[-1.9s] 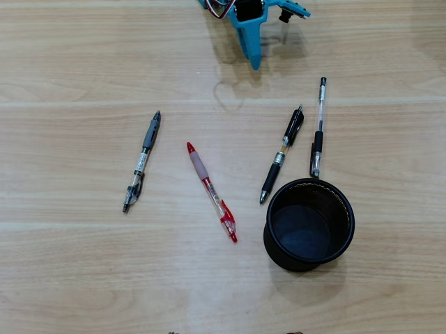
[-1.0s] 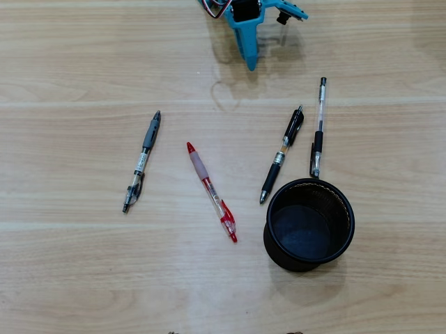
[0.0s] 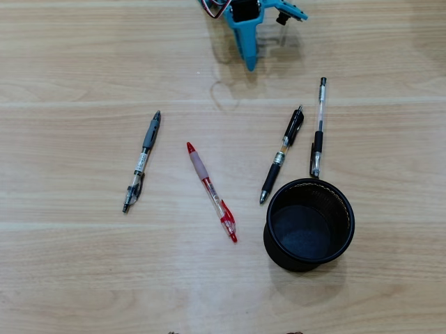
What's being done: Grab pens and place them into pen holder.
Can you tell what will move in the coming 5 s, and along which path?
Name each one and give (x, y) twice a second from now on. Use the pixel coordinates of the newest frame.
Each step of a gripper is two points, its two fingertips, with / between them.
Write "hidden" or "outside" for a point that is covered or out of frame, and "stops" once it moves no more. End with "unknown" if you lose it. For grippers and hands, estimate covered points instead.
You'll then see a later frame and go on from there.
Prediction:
grey-grip pen: (141, 161) (141, 161) (141, 161) (141, 161) (141, 161) (147, 154) (162, 155) (219, 188) (276, 221) (311, 240) (313, 238)
gripper: (246, 59)/(250, 67) (192, 65)/(181, 69) (169, 163)/(133, 171) (158, 149)/(126, 155) (166, 142)/(145, 147) (152, 152)/(148, 153) (187, 158)/(180, 157) (301, 201)/(295, 202) (336, 225)/(330, 227) (328, 198)/(303, 202) (235, 135)/(220, 150)

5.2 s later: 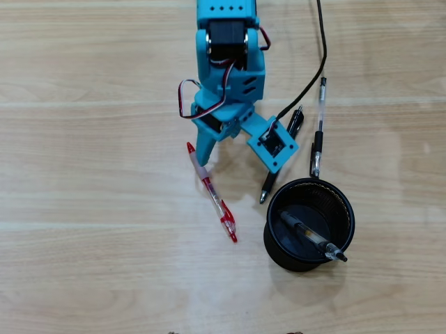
grey-grip pen: (314, 237) (314, 237) (314, 237) (314, 237) (314, 237) (310, 237) (302, 238) (301, 240) (302, 241) stops
red pen: (212, 192) (212, 192) (211, 187) (225, 177) (286, 181) (334, 198) (323, 227) (321, 233) stops
gripper: (235, 140)/(217, 160) (224, 167)/(205, 186) (208, 183)/(192, 193) (190, 174)/(185, 176) (291, 183)/(285, 184) (336, 209)/(330, 210) (335, 210)/(313, 216) (252, 104)/(235, 109) (283, 91)/(267, 100) (299, 137)/(281, 143) (295, 147)/(278, 152)

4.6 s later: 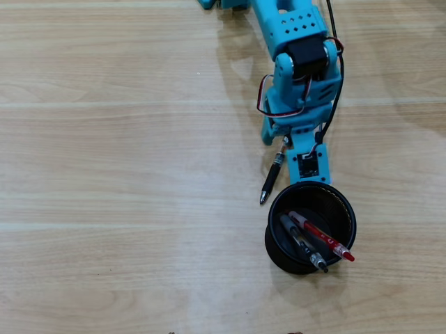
red pen: (322, 236) (322, 236) (322, 236) (322, 236) (321, 237) (317, 239) (309, 242) stops
black retractable pen: (282, 154) hidden hidden hidden (354, 200) (345, 214) (330, 238) (328, 242) stops
clear capped pen: (319, 128) (319, 128) (319, 128) hidden hidden hidden (319, 128) (319, 128) (330, 130) (355, 149) (361, 188)
gripper: (298, 140)/(281, 146) (295, 148)/(278, 153) (283, 148)/(278, 149) (285, 115)/(279, 116) (359, 193)/(352, 194) (350, 210)/(335, 214) (347, 144)/(334, 150) (331, 110)/(307, 117) (321, 123)/(318, 124) (380, 143)/(376, 145) (362, 217)/(356, 219)

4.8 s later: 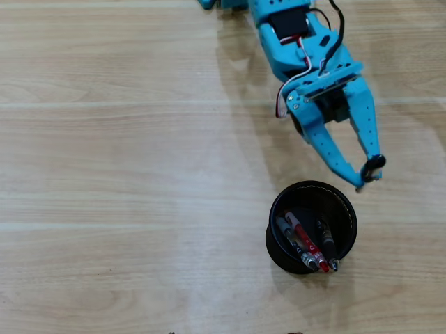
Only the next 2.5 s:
clear capped pen: (369, 174) (348, 209) (326, 244) (317, 258) stops
gripper: (370, 177)/(364, 179) (341, 242)/(336, 244) (322, 227)/(296, 231) (239, 93)/(230, 103) (236, 54)/(219, 81) (237, 59)/(220, 81)

